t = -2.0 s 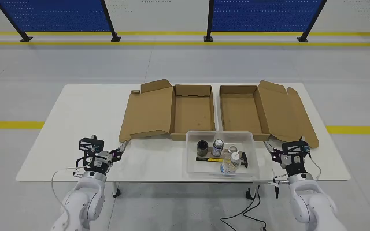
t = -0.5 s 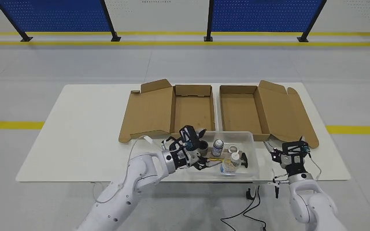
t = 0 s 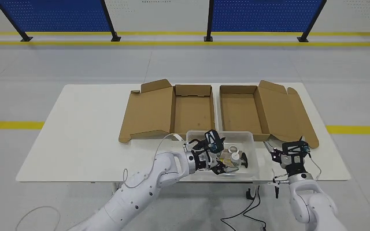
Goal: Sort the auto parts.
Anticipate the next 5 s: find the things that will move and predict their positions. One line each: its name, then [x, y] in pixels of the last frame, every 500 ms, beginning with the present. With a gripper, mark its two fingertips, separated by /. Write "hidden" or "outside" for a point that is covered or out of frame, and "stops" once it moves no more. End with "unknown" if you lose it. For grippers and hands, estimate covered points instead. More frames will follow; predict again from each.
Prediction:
clear plastic water bottle: [231, 164] [231, 164] [230, 163] [228, 158] [227, 148] [215, 152] [214, 136] [206, 108] [193, 111] [185, 116] [184, 118]
robot's left gripper: [223, 137]/[238, 172] [230, 141]/[244, 170] [237, 149]/[241, 156] [240, 144]/[243, 151] [237, 130]/[241, 138] [227, 131]/[231, 140] [226, 112]/[230, 120] [210, 84]/[216, 90] [195, 90]/[201, 94] [184, 91]/[202, 105] [191, 91]/[214, 114]

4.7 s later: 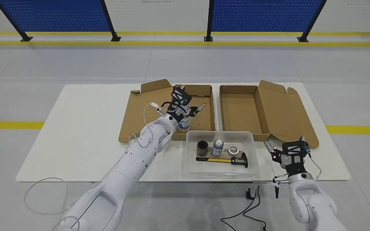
small white-capped can: [217, 148] [217, 148] [217, 148] [218, 148] [218, 148] [220, 147] [221, 143] [219, 137] [216, 131] [209, 122] [201, 118]
robot's left gripper: [183, 86]/[207, 106] [200, 105]/[220, 133] [212, 134]/[227, 165] [210, 132]/[226, 159] [213, 134]/[227, 156] [220, 140]/[227, 151] [223, 132]/[230, 144] [211, 137]/[218, 151] [216, 121]/[225, 133] [210, 108]/[219, 117] [199, 110]/[207, 118]

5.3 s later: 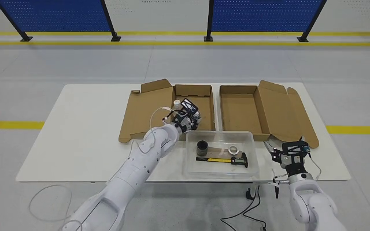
robot's left gripper: [193, 110]/[202, 118] [188, 113]/[197, 120] [190, 114]/[199, 123] [192, 110]/[204, 122] [202, 115]/[217, 138] [206, 128]/[221, 160] [206, 128]/[224, 157] [199, 136]/[220, 155] [194, 135]/[212, 150] [195, 136]/[208, 146] [198, 139]/[207, 146]

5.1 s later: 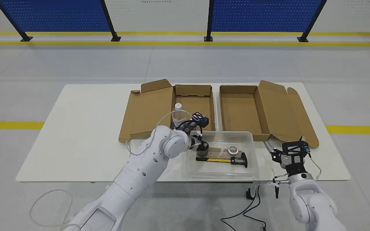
dark cylindrical sleeve: [203, 150] [206, 151] [206, 152] [206, 152] [209, 148] [211, 146] [211, 139] [209, 123] [207, 119] [207, 123] [207, 126]
robot's left gripper: [199, 140]/[207, 146] [201, 139]/[209, 145] [200, 142]/[207, 147] [203, 146]/[207, 149] [208, 144]/[209, 145] [209, 139]/[211, 140] [206, 138]/[207, 140] [206, 114]/[207, 115] [204, 115]/[205, 116] [205, 120]/[206, 121] [204, 119]/[207, 122]

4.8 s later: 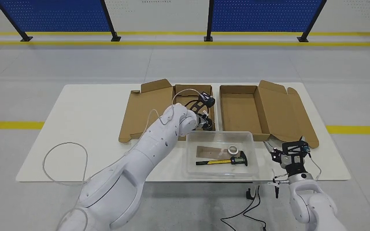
robot's left gripper: [205, 120]/[206, 121] [201, 114]/[212, 123] [206, 98]/[228, 117] [188, 98]/[215, 121] [153, 115]/[186, 131] [148, 118]/[183, 132] stops
robot's right gripper: [264, 141]/[301, 137] [264, 141]/[301, 137] [264, 141]/[301, 137] [264, 141]/[301, 137] [264, 141]/[301, 137] [260, 132]/[298, 125] [225, 139]/[255, 127] [220, 155]/[246, 142] [219, 154]/[246, 141] [227, 144]/[258, 130] [236, 143]/[250, 133]

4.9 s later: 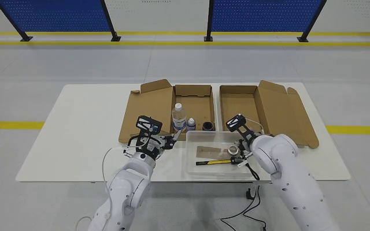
silver metal ring fitting: [233, 150] [233, 150] [233, 150] [231, 151] [228, 153] [226, 154] [225, 153] [221, 153] [217, 150] [219, 141] [236, 108]
robot's right gripper: [234, 143]/[254, 131] [236, 147]/[247, 140] [232, 150]/[242, 143] [231, 150]/[241, 142] [228, 152]/[238, 145] [227, 152]/[236, 145] [227, 153]/[231, 149] [226, 148]/[228, 147] [212, 155]/[213, 155] [215, 146]/[216, 145] [239, 105]/[241, 105]

